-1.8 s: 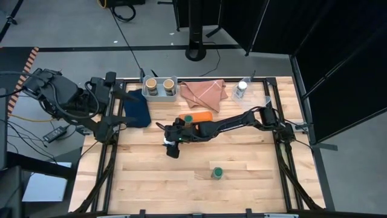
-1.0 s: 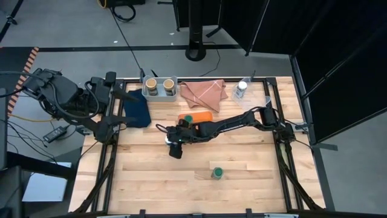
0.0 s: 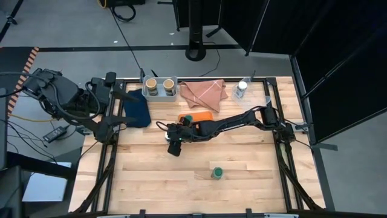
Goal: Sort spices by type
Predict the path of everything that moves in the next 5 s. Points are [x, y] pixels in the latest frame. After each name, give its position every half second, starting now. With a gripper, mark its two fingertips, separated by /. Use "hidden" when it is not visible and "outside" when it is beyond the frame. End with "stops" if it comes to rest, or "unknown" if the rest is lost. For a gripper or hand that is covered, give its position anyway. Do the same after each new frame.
white-capped spice bottle: [170, 138] [168, 133] [165, 128] [169, 121] [177, 112] [191, 98] [208, 89] [227, 89] [247, 87] [257, 91] [255, 97]
robot's left gripper: [140, 100]/[138, 119] [140, 100]/[138, 118] [140, 98]/[140, 117] [145, 102]/[144, 120] [151, 106]/[151, 124] [152, 102]/[153, 120] [154, 100]/[156, 118] [166, 109]/[168, 127] [169, 107]/[172, 125] [170, 104]/[173, 122] [170, 97]/[175, 115]
robot's right gripper: [167, 140]/[170, 133] [162, 136]/[165, 128] [162, 130]/[165, 121] [164, 121]/[167, 112] [176, 114]/[178, 105] [190, 100]/[193, 91] [206, 91]/[209, 82] [226, 92]/[228, 82] [246, 90]/[251, 82] [257, 91]/[265, 87] [256, 91]/[264, 90]

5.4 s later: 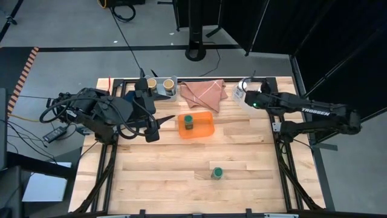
robot's right gripper: [256, 93]/[263, 94] [254, 95]/[262, 96] [251, 95]/[259, 94] [252, 98]/[259, 98] [251, 100]/[259, 99] [251, 100]/[259, 99] [251, 99]/[259, 100] [248, 100]/[256, 101] [246, 103]/[255, 103] [246, 102]/[255, 101] [246, 99]/[256, 98]

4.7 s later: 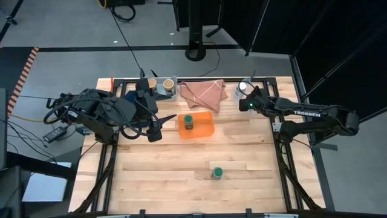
robot's right gripper: [246, 101]/[255, 100] [246, 95]/[256, 94] [232, 93]/[239, 89] [227, 118]/[227, 108] [232, 158]/[231, 146] [219, 169]/[221, 160] [216, 175]/[218, 166] [217, 177]/[219, 166] [216, 178]/[219, 165] [216, 175]/[218, 162] [216, 175]/[218, 162]

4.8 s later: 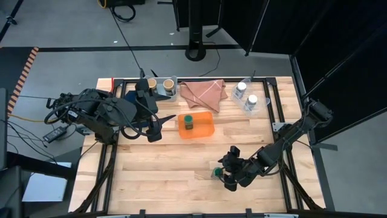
green-capped spice bottle: [217, 173] [219, 168] [221, 162] [224, 158] [224, 159] [224, 159] hidden hidden hidden [225, 156] [225, 156]
robot's right gripper: [216, 175]/[218, 162] [214, 178]/[217, 165] [215, 176]/[217, 164] [221, 172]/[223, 161] [225, 161]/[229, 153] [229, 171]/[224, 161] [224, 162]/[219, 153] [219, 156]/[212, 149] [218, 153]/[208, 145] [227, 171]/[215, 164] [230, 168]/[218, 163]

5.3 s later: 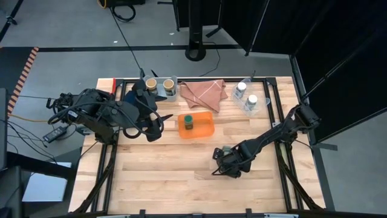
green-capped spice bottle: [226, 156] hidden hidden hidden hidden [208, 161] [202, 155] [193, 147] [193, 145] [193, 146] [199, 143]
robot's left gripper: [167, 98]/[173, 114] [171, 103]/[176, 118] [156, 96]/[162, 108] [150, 110]/[156, 119] [148, 115]/[153, 122] [147, 121]/[149, 125] [153, 136]/[152, 139] [153, 135]/[151, 136] [137, 141]/[129, 150] [136, 146]/[127, 154] [145, 138]/[139, 146]
robot's right gripper: [231, 167]/[219, 162] [227, 165]/[220, 160] [220, 165]/[216, 158] [215, 165]/[213, 157] [212, 166]/[210, 158] [206, 166]/[205, 158] [192, 163]/[193, 154] [187, 148]/[190, 139] [186, 146]/[189, 138] [186, 147]/[189, 139] [192, 143]/[195, 137]

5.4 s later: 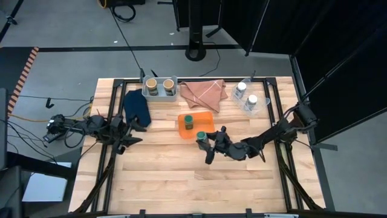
green-capped spice bottle: [203, 140] [202, 143] [200, 146] [199, 148] [199, 149] [198, 151] [196, 152] stops
robot's left gripper: [147, 132]/[142, 140] [147, 128]/[143, 137] [150, 134]/[146, 142] [151, 129]/[149, 138] stops
robot's right gripper: [197, 140]/[201, 134] [195, 144]/[199, 137] [195, 146]/[198, 139] [194, 148]/[197, 142] [194, 150]/[197, 143] [194, 153]/[197, 144] [194, 158]/[198, 147] [193, 161]/[196, 150] [191, 162]/[195, 153] [198, 157]/[201, 145] [193, 158]/[192, 144]

